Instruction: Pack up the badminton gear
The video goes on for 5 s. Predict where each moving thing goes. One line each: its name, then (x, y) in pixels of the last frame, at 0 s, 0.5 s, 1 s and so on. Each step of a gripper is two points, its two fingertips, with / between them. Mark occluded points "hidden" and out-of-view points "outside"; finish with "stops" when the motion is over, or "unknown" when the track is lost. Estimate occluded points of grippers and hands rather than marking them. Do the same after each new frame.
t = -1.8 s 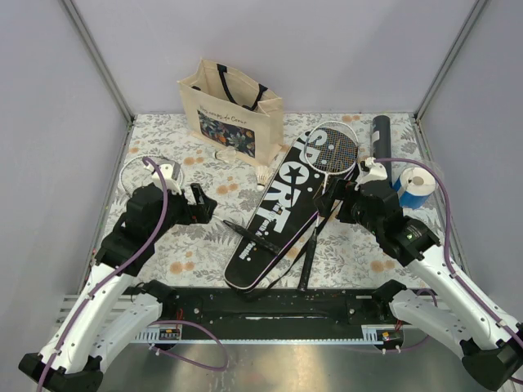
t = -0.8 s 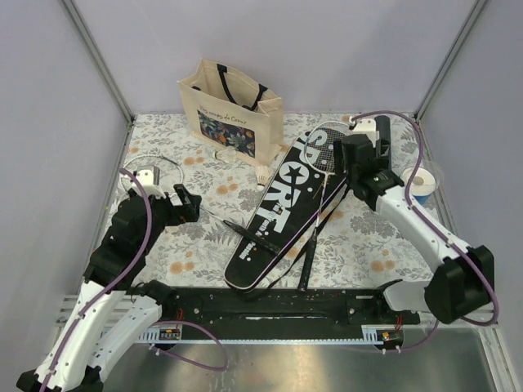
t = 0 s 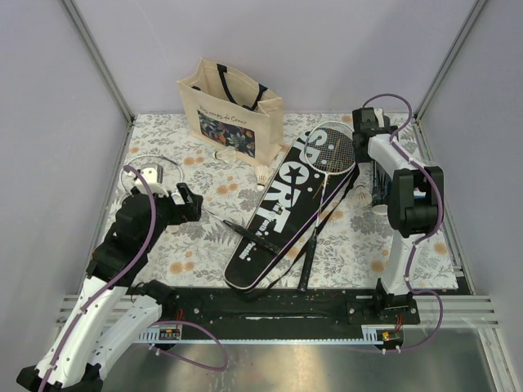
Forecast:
black shuttlecock tube: (381, 165) (381, 165) (381, 165) (381, 165) (386, 155) (377, 155) (331, 164) (276, 176) (250, 184) (229, 186) (196, 184)
clear plastic tube lid: (381, 210) (381, 210) (381, 210) (381, 210) (384, 199) (376, 208) (342, 234) (305, 248) (287, 252) (277, 246) (265, 222)
robot's left gripper: (171, 198)/(201, 196) (171, 198)/(201, 196) (171, 198)/(201, 196) (171, 198)/(200, 196) (169, 198)/(199, 196) (181, 197)/(208, 194) (224, 182)/(243, 179) (246, 175)/(257, 174) (248, 188)/(256, 184) (233, 187)/(240, 180) (192, 186)/(197, 173)
robot's right gripper: (372, 161)/(397, 157) (371, 167)/(396, 164) (372, 169)/(394, 165) (374, 172)/(394, 169) (379, 163)/(400, 160) (366, 158)/(389, 157) (326, 170)/(346, 170) (267, 192)/(281, 187) (246, 201)/(257, 196) (250, 206)/(264, 196) (265, 207)/(272, 206)

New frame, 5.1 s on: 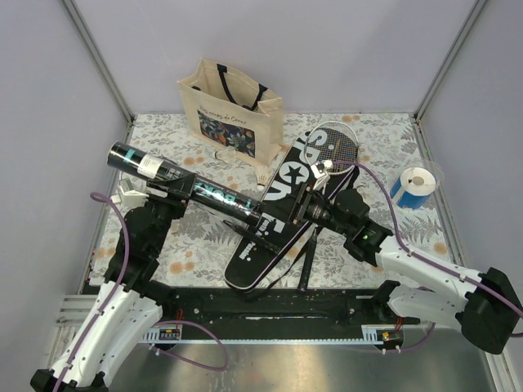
black shuttlecock tube: (186, 185) (186, 185) (190, 186) (176, 182) (170, 183) (174, 184) (174, 191) (171, 194) (170, 194) (169, 195) (174, 200)
clear plastic tube lid: (261, 215) (261, 216) (263, 212) (269, 212) (303, 218) hidden hidden (351, 242) stops
robot's left gripper: (190, 187)/(194, 174) (189, 187)/(192, 174) (192, 189)/(193, 174) (177, 186)/(177, 169) (172, 190)/(174, 173) (181, 193)/(188, 176) (178, 200)/(187, 185) (172, 201)/(183, 187) (171, 201)/(182, 187) (170, 201)/(181, 187) (178, 208)/(183, 190)
robot's right gripper: (261, 207)/(267, 208) (257, 209)/(258, 209) (263, 206)/(263, 206) (272, 209)/(272, 209) (294, 211)/(294, 211) (343, 225)/(343, 225) (342, 233)/(349, 236) (344, 208)/(354, 214) (356, 196)/(367, 206) (359, 196)/(362, 200) (365, 190)/(365, 190)

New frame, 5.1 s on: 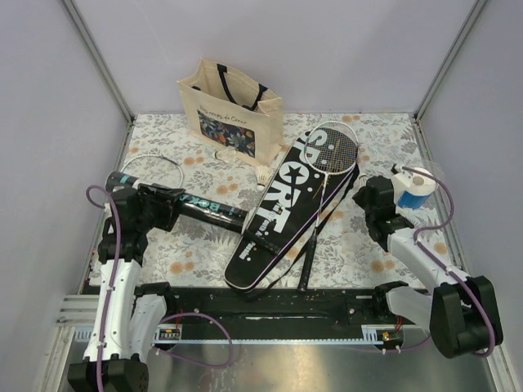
black shuttlecock tube: (177, 202) (179, 203) (180, 205) (179, 206) (178, 207) (178, 209) (177, 208) (178, 208) (179, 207) (175, 206) (152, 188)
white feather shuttlecock: (362, 185) (301, 202) (280, 209) (264, 208) (261, 208) (265, 209) (263, 213) (252, 214) hidden hidden hidden
robot's left gripper: (179, 209)/(182, 191) (183, 211)/(180, 191) (182, 216)/(179, 195) (182, 216)/(179, 196) (182, 216)/(179, 195) (180, 219)/(178, 199) (179, 217)/(177, 197) (182, 217)/(181, 196) (185, 215)/(183, 195) (182, 214)/(179, 194) (161, 200)/(155, 179)
robot's right gripper: (362, 189)/(362, 189) (304, 204)/(304, 204) (295, 216)/(295, 216) (272, 217)/(272, 217) (257, 216)/(257, 216) (275, 215)/(275, 215) (274, 218)/(274, 218) (256, 219)/(256, 219) (240, 215)/(240, 215) (236, 213)/(243, 209) (255, 209)/(265, 207)

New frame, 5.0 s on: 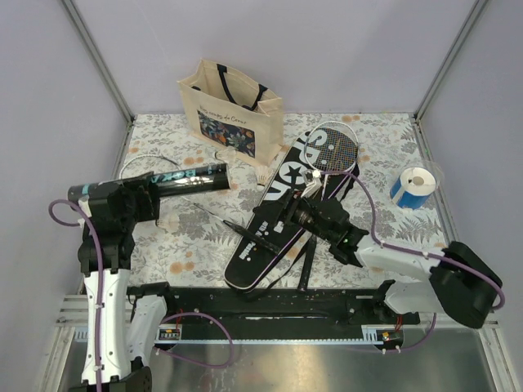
black shuttlecock tube: (150, 185) (153, 179) (151, 184) (148, 187) (146, 188) (144, 188) (147, 187) (168, 192) (172, 191) (175, 190) (179, 192)
white feather shuttlecock: (168, 224) (168, 224) (168, 224) (168, 224) (168, 224) (171, 221) (198, 207) (260, 195) (268, 204) (261, 210) hidden
robot's left gripper: (158, 195)/(151, 174) (161, 187)/(151, 166) (161, 191)/(151, 170) (156, 195)/(146, 174) (156, 196)/(145, 175) (153, 195)/(142, 175) (154, 196)/(144, 175) (172, 202)/(170, 180) (173, 197)/(174, 177) (178, 199)/(179, 178) (182, 201)/(183, 180)
robot's right gripper: (254, 208)/(264, 208) (208, 199)/(218, 202) (176, 219)/(187, 220) (165, 222)/(175, 223) (164, 223)/(173, 224) (170, 227)/(171, 228) (199, 207)/(199, 207) (262, 202)/(262, 202) (282, 213)/(282, 213) (266, 217)/(266, 217) (250, 215)/(250, 215)

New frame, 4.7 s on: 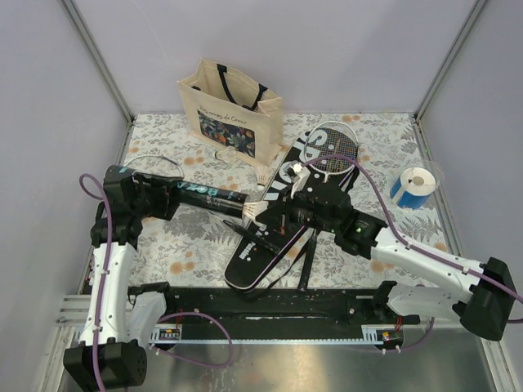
black shuttlecock tube: (177, 192) (180, 193) (180, 193) (176, 194) (167, 198) (178, 214) (180, 215) (180, 214) (180, 214) (180, 213) (181, 209)
white feather shuttlecock: (253, 210) hidden hidden hidden (237, 210) (240, 229) (241, 232) (241, 231) (241, 230) (241, 225) (240, 210)
robot's left gripper: (180, 199)/(181, 179) (183, 201)/(184, 181) (182, 199)/(181, 178) (183, 202)/(181, 182) (171, 206)/(171, 186) (181, 221)/(182, 202) (183, 222)/(184, 202) stops
robot's right gripper: (257, 217)/(257, 217) (243, 211)/(243, 211) (230, 207)/(231, 206) (241, 209)/(248, 205) (262, 182)/(271, 178) (256, 170)/(272, 160) (254, 171)/(269, 159) (253, 174)/(269, 162) (254, 184)/(267, 174) (259, 178)/(259, 178) (274, 170)/(274, 170)

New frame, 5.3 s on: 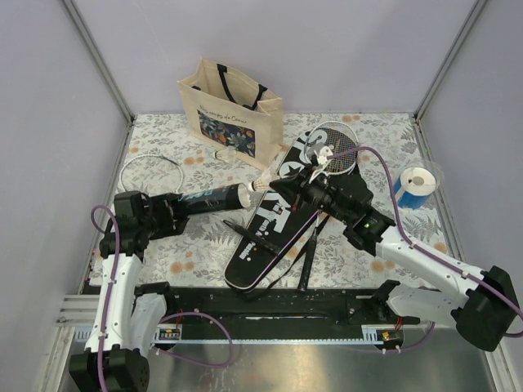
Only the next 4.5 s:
black shuttlecock tube: (181, 205) (181, 205) (176, 205) (174, 202) (172, 200) (171, 198) (179, 200) stops
white feather shuttlecock: (261, 184) (248, 193) (232, 189) (231, 187) (229, 186) (230, 187) (244, 199) (247, 201) stops
robot's left gripper: (187, 216)/(181, 196) (187, 215)/(180, 195) (185, 215)/(177, 195) (184, 212)/(175, 192) (185, 208)/(177, 188) (182, 207)/(174, 187) (191, 208)/(185, 188) stops
robot's right gripper: (271, 182)/(271, 182) (252, 194)/(252, 194) (234, 195)/(234, 195) (233, 193)/(233, 193) (239, 191)/(239, 191) (231, 193)/(232, 192) (248, 193)/(254, 190) (255, 194)/(263, 190) (262, 194)/(271, 189) (256, 200)/(262, 197)

